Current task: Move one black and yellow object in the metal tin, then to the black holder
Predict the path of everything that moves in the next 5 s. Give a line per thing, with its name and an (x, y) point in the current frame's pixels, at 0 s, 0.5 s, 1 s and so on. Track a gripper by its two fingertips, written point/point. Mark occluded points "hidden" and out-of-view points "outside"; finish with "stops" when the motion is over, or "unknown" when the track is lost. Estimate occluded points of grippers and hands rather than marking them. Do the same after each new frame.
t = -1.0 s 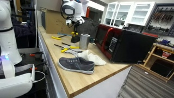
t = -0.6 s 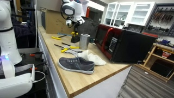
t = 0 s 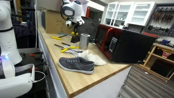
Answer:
gripper: (75, 35)/(75, 34) (76, 36)/(76, 34) (77, 34)/(77, 30) (78, 33)/(78, 30) (77, 32)/(77, 31) (76, 35)/(76, 35) (75, 35)/(75, 35) (74, 35)/(74, 35) (74, 35)/(74, 35) (74, 34)/(74, 34) (74, 30)/(73, 29)

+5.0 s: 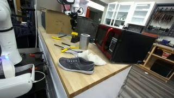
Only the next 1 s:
gripper: (74, 30)/(73, 29) (74, 25)/(70, 24) (75, 20)/(70, 19)

